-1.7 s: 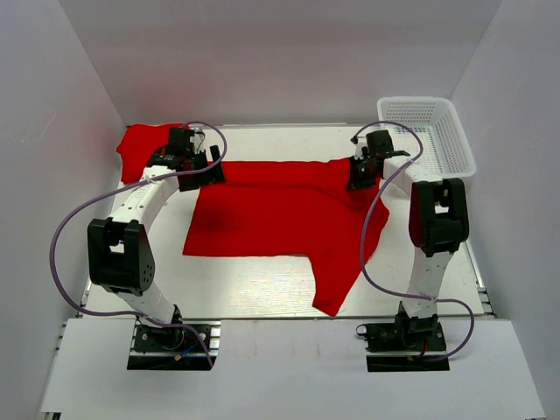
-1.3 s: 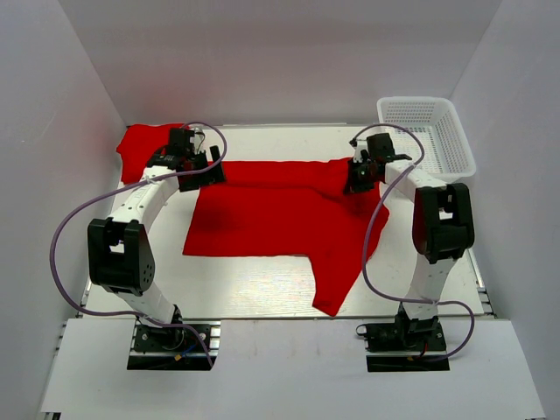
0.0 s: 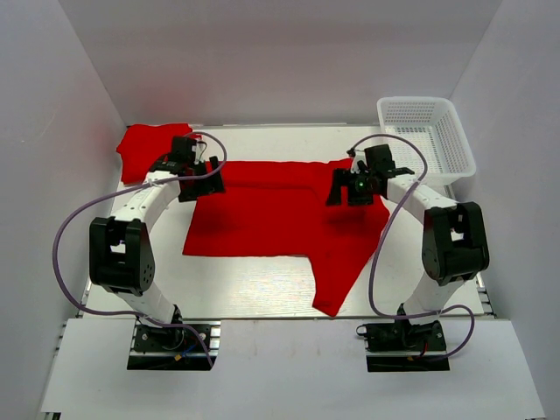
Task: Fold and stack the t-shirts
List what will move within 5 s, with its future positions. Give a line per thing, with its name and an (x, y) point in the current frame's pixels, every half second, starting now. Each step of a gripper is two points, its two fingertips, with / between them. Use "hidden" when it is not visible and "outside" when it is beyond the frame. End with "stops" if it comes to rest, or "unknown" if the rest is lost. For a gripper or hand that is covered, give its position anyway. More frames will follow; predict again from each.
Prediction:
red t-shirt: (295, 217) (296, 215) (302, 202) (302, 201) (302, 201) (302, 201) (302, 202) (299, 206) stops
robot's left gripper: (198, 198)/(224, 191) (210, 212)/(235, 205) (217, 195)/(240, 188) (195, 208)/(222, 198) (181, 244)/(208, 230) (180, 245)/(207, 231) (178, 247)/(206, 233) (177, 247)/(205, 234) (181, 245)/(209, 232) (182, 252)/(208, 237) (179, 250)/(202, 236)
robot's right gripper: (327, 203)/(348, 203) (335, 196)/(358, 199) (335, 182)/(359, 183) (338, 189)/(363, 188) (317, 263)/(341, 257) (310, 261)/(334, 254) (302, 260)/(325, 253) (279, 262)/(300, 255) (302, 246)/(327, 240) (337, 275)/(366, 278) (337, 276)/(366, 280)

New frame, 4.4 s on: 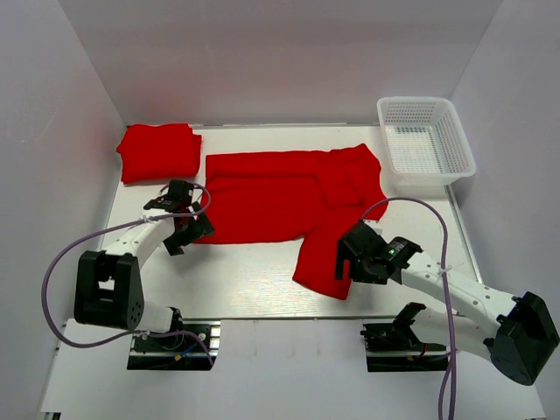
robot's left gripper: (182, 251)/(208, 237) (179, 250)/(202, 236) (193, 239)/(197, 237) (202, 234)/(202, 234) (205, 236)/(205, 236) (208, 240)/(208, 240) (207, 249)/(207, 249) (203, 259)/(203, 259) (200, 252)/(200, 252) (203, 230)/(203, 230) (201, 216)/(201, 216)
robot's right gripper: (337, 275)/(366, 278) (337, 276)/(366, 280) (337, 276)/(366, 281) (334, 279)/(363, 283) (338, 290)/(359, 293) (340, 291)/(349, 292) (345, 292)/(345, 292) (359, 293)/(359, 293) (367, 288)/(367, 288) (370, 243)/(370, 243) (372, 211)/(372, 211)

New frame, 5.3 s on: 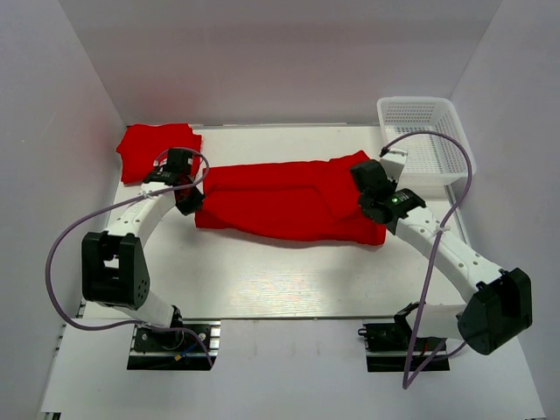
red t-shirt: (293, 199) (295, 197) (296, 194) (296, 193) (296, 192) (296, 192) (296, 192) (294, 193) (285, 205) (278, 212) (277, 212)
robot's left gripper: (199, 208)/(199, 208) (199, 201)/(199, 201) (200, 198)/(200, 198) (201, 196)/(201, 196) (198, 194)/(205, 189) (187, 191)/(211, 178) (212, 178)/(238, 171) (218, 205)/(244, 200) (260, 279)/(286, 282) (287, 296)/(308, 305) (286, 232)/(312, 246)
robot's right gripper: (375, 195)/(375, 195) (376, 180)/(376, 180) (378, 165)/(378, 165) (376, 159)/(376, 159) (373, 157)/(373, 157) (353, 150)/(379, 153) (338, 168)/(362, 171) (332, 191)/(355, 195) (300, 154)/(318, 157) (282, 153)/(297, 154) (291, 136)/(311, 135)

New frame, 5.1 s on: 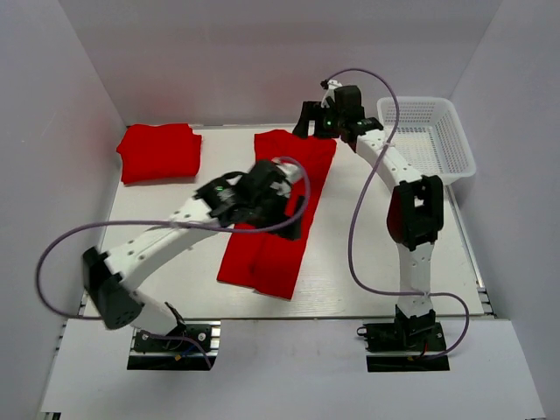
red t-shirt: (277, 212) (277, 212) (284, 206) (294, 196) (298, 192) (298, 192) (299, 192) (300, 192) (298, 198) (297, 202) (297, 189)
robot's left gripper: (270, 225)/(299, 235) (196, 229)/(224, 219) (198, 228)/(225, 216) (202, 240)/(229, 230) (220, 239)/(247, 233) (237, 259)/(264, 259) (240, 256)/(268, 258) (261, 253)/(269, 254) (259, 263)/(259, 263) (258, 269)/(258, 269) (265, 238)/(265, 238)
robot's right gripper: (293, 132)/(314, 131) (274, 183)/(299, 184) (279, 179)/(303, 182) (293, 162)/(315, 160) (302, 162)/(328, 159) (317, 251)/(342, 255) (314, 259)/(339, 264) (323, 263)/(324, 264) (330, 268)/(330, 268) (329, 275)/(329, 275) (327, 247)/(327, 247)

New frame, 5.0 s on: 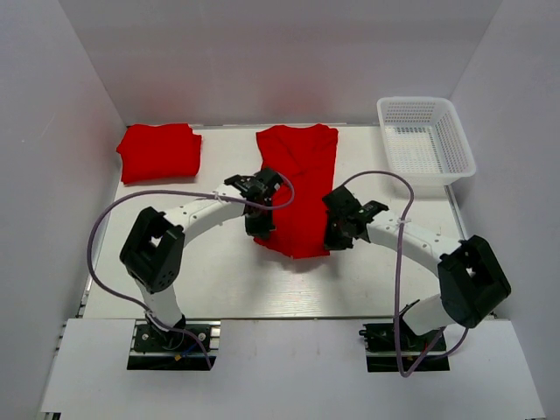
red t-shirt: (297, 190) (295, 181) (295, 178) stops
robot's left gripper: (265, 238)/(265, 238) (265, 203)/(265, 203) (263, 185)/(263, 185) (266, 181)/(266, 181) (264, 179)/(266, 179) (237, 172)/(264, 169) (208, 217)/(238, 212) (203, 239)/(233, 234) (201, 236)/(231, 232) (203, 232)/(233, 227) (228, 212)/(255, 210)
robot's right gripper: (327, 247)/(327, 247) (327, 210)/(327, 210) (329, 197)/(329, 197) (330, 189)/(330, 189) (328, 188)/(328, 188) (315, 178)/(340, 181) (288, 195)/(309, 192) (273, 191)/(293, 187) (272, 176)/(292, 172) (285, 163)/(308, 159) (317, 200)/(343, 201)

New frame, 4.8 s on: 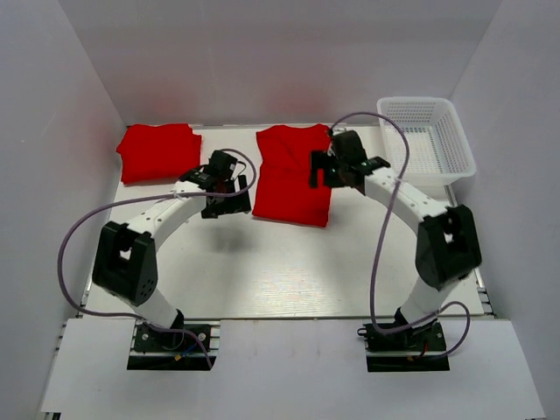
red t-shirt: (295, 175) (295, 175) (295, 175) (296, 178) (298, 195) (297, 209) (297, 199) (294, 195) stops
robot's left gripper: (218, 216)/(246, 212) (232, 214)/(259, 212) (240, 214)/(265, 214) (257, 213)/(260, 213) (254, 242)/(254, 242) (255, 228)/(255, 228) (260, 183)/(260, 183) (258, 165)/(258, 165) (257, 165)/(258, 165) (235, 164)/(262, 160) (238, 174)/(265, 174)
robot's right gripper: (310, 182)/(336, 180) (317, 210)/(342, 213) (319, 215)/(341, 220) (320, 222)/(320, 222) (330, 247)/(330, 247) (337, 244)/(337, 244) (339, 200)/(339, 200) (337, 182)/(337, 182) (332, 178)/(332, 178) (321, 159)/(345, 165) (314, 178)/(337, 182)

